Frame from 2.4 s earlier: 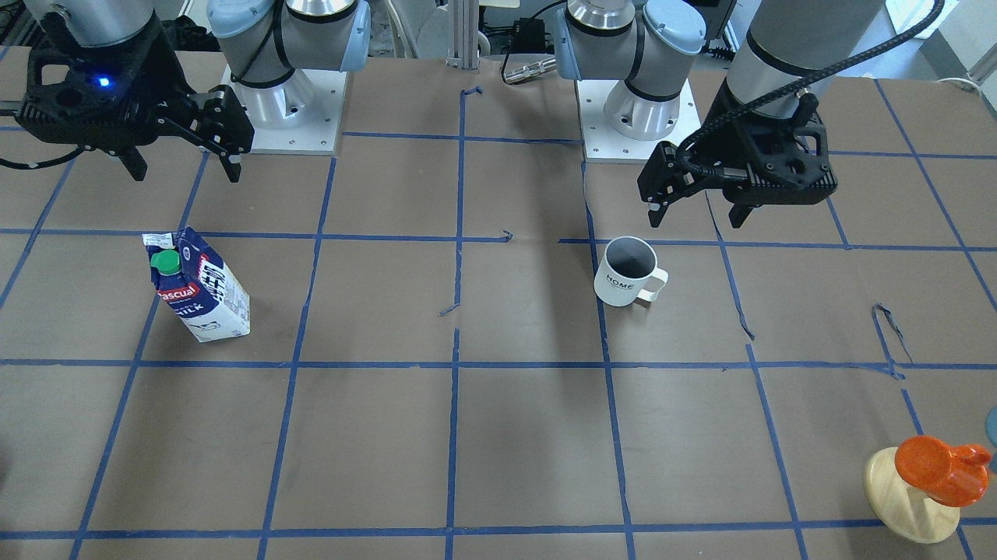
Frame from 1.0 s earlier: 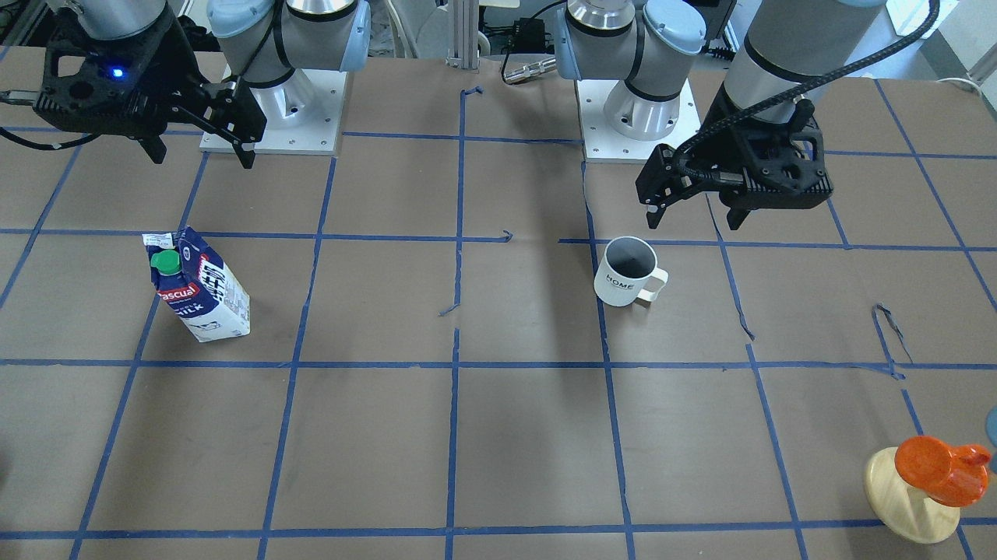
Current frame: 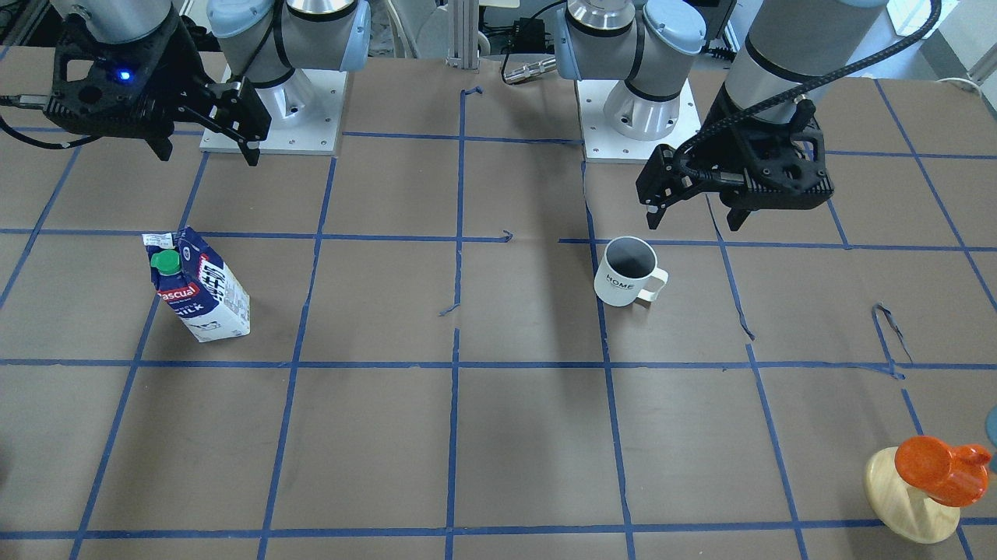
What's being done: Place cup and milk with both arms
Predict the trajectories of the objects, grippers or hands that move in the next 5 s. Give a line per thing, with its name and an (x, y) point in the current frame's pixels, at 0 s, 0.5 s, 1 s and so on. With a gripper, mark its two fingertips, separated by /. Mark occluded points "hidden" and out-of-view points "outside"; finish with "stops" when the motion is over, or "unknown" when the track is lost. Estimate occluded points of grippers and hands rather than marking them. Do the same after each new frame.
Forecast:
white mug: (628, 272) (628, 272) (628, 272) (628, 272) (628, 272) (628, 272) (628, 272) (631, 280) (584, 313) (523, 355) (484, 382)
robot's left gripper: (727, 225)/(654, 224) (728, 224)/(655, 224) (727, 224)/(653, 223) (693, 227)/(627, 225) (638, 249)/(582, 244) (620, 255)/(570, 249) (615, 254)/(588, 251) (608, 262)/(605, 261) (582, 280)/(579, 279) (500, 331)/(497, 330) (445, 376)/(441, 376)
robot's right gripper: (253, 162)/(172, 156) (242, 177)/(162, 172) (187, 196)/(104, 200) (181, 238)/(102, 249) (198, 246)/(125, 257) (201, 251)/(130, 262) (201, 265)/(135, 277) (202, 265)/(142, 276) (204, 258)/(148, 267) (193, 260)/(156, 266) (182, 261)/(154, 265)

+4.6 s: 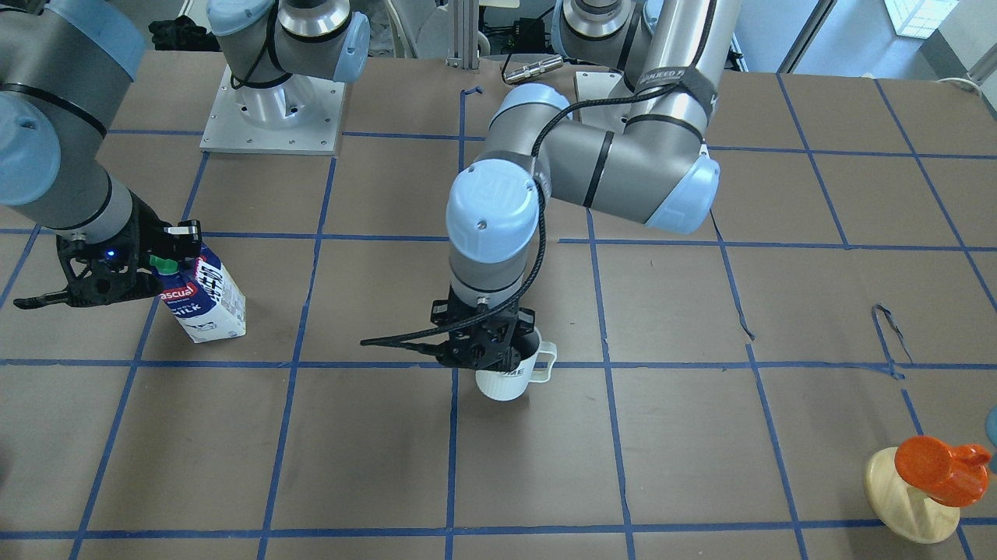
white mug: (509, 366) (479, 385) (457, 398) (452, 398) stops
blue and white milk carton: (198, 289) (184, 291) (182, 299) (207, 320) (232, 341) (267, 362) (315, 381) (358, 399) (367, 401) (375, 404) (380, 405)
robot's left gripper: (488, 340)/(485, 339) (442, 378)/(439, 378) (432, 378)/(425, 377) (472, 383)/(428, 378) (583, 322)/(511, 310) (659, 235)/(585, 226) (684, 216)/(613, 209) (697, 221)/(625, 213) (713, 223)/(639, 215) stops
robot's right gripper: (190, 261)/(158, 266) (180, 261)/(152, 265) (159, 258)/(128, 260) (170, 262)/(140, 261) (202, 292)/(172, 291) (262, 338)/(231, 339) (322, 364)/(293, 364) (356, 363)/(327, 363) (370, 364)/(341, 364) (373, 374)/(344, 374) (382, 373)/(353, 373)

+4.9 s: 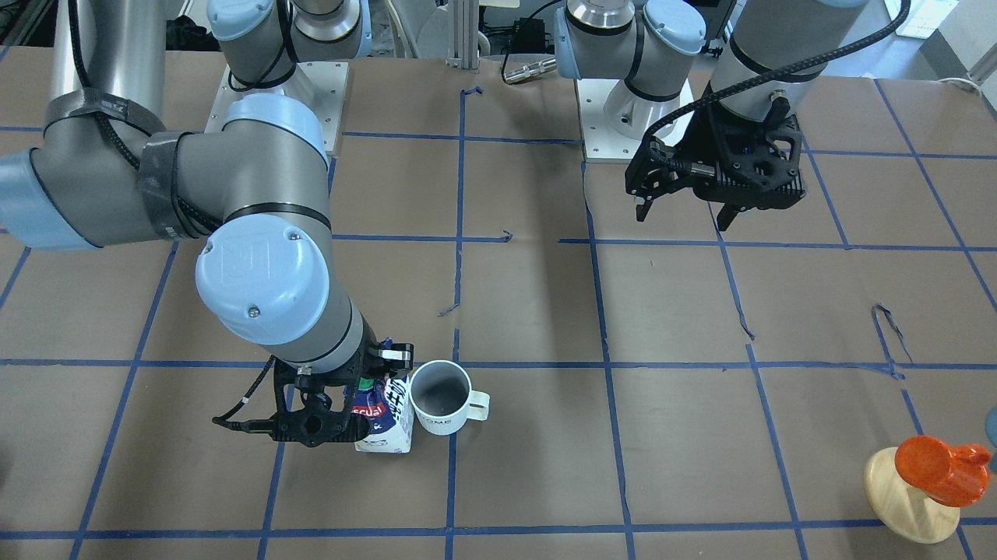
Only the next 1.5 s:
robot's right gripper: (380, 374)/(351, 373) (384, 374)/(352, 374) (393, 370)/(330, 370) (345, 310)/(263, 313)

